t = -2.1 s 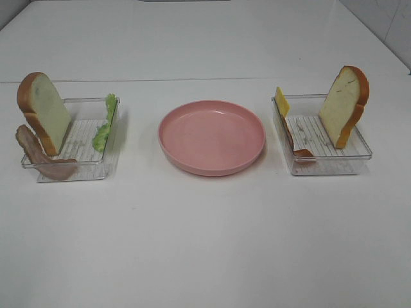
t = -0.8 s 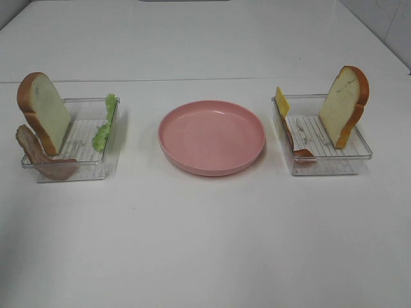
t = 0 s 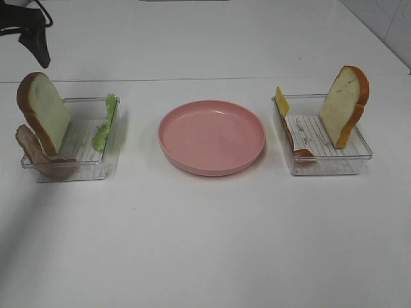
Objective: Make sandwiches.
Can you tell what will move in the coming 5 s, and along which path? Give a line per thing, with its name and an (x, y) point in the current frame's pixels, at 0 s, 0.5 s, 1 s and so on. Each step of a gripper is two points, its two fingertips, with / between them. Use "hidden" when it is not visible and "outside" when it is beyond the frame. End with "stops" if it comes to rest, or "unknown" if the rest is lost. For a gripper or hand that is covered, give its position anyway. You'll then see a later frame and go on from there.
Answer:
white bread slice: (44, 114) (44, 114) (45, 114) (39, 102) (25, 73) (35, 12) (156, 45) (215, 121) (223, 124) (218, 133) (215, 137)
left gripper: (0, 66)/(46, 68) (14, 101)/(64, 100) (23, 105)/(54, 106) (25, 91)/(41, 93) (11, 60)/(26, 62) outside (141, 37)/(155, 33) (201, 116)/(214, 112) (207, 121)/(220, 117) (183, 133)/(222, 125) (146, 104)/(193, 104)

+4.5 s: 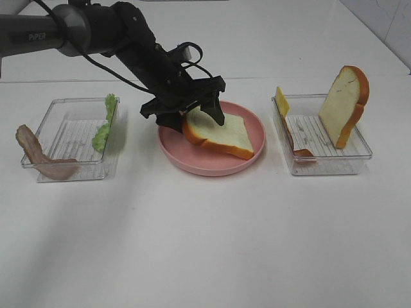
white bread slice: (218, 133) (215, 137) (213, 140) stops
green lettuce leaf: (105, 123) (105, 123) (105, 123) (105, 123) (105, 123) (105, 123) (105, 123) (105, 119) (105, 112) (143, 62) (214, 76)
left gripper: (183, 133)/(222, 125) (146, 104)/(193, 104) (105, 80)/(160, 87) (66, 92)/(122, 98) (59, 107)/(113, 111) (70, 113)/(121, 116) (81, 117)/(129, 120) (91, 113)/(120, 114) (103, 103)/(110, 105) (141, 53)/(145, 53) (211, 69)/(216, 67)

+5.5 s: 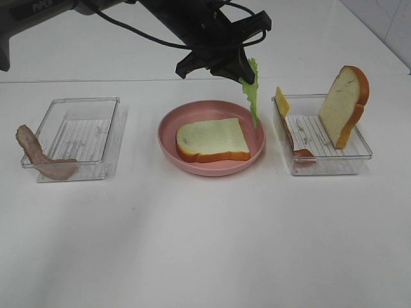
green lettuce leaf: (250, 90) (242, 117) (226, 130) (212, 134) stops
left gripper: (249, 84)/(254, 82) (236, 109)/(241, 108) (213, 123)/(217, 122) (189, 114)/(212, 115) (165, 76)/(217, 80) (114, 64)/(169, 68) (33, 96)/(87, 100) (0, 121)/(53, 125) (0, 139)/(51, 141) (4, 143)/(49, 144) (10, 147)/(44, 146)

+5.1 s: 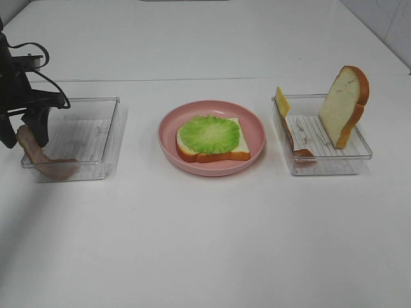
brown bacon strip: (42, 158) (42, 158) (42, 158) (47, 126) (95, 80) (171, 67) (232, 98) (240, 120) (225, 125) (218, 128) (212, 131)
left gripper: (11, 148)/(43, 147) (15, 148)/(41, 147) (25, 147)/(30, 146) (35, 113)/(40, 112) (86, 67)/(91, 65) (165, 56)/(170, 54) (229, 88)/(233, 85) (231, 111)/(236, 109) (205, 116)/(213, 116) (182, 113)/(208, 119) (160, 109)/(203, 121)

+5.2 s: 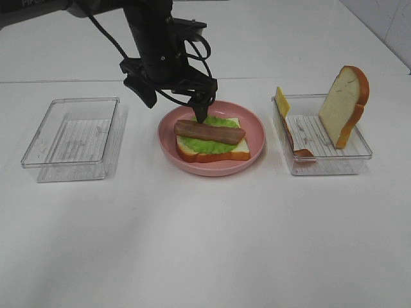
left gripper: (151, 108)/(201, 123) (57, 69)/(109, 78) (0, 46)/(53, 51) outside outside outside outside outside outside outside outside
right gripper: outside outside outside outside outside outside outside outside outside (318, 120)/(381, 116) (282, 121)/(336, 119)

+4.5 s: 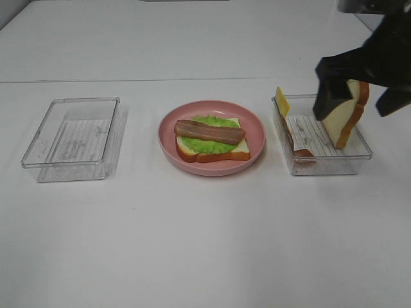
reddish bacon strip: (294, 144) (294, 144) (294, 144) (295, 139) (297, 129) (298, 119) (242, 86) (188, 82) (175, 115) (186, 123) (197, 130)
right gripper: (318, 120)/(381, 116) (282, 121)/(336, 119) (269, 132)/(314, 130) (276, 131)/(309, 130) (285, 120)/(306, 119) (295, 108)/(302, 108) (243, 71)/(247, 74) (189, 67)/(192, 71) (175, 102)/(178, 106) (192, 112)/(196, 115) (208, 120)/(212, 123)

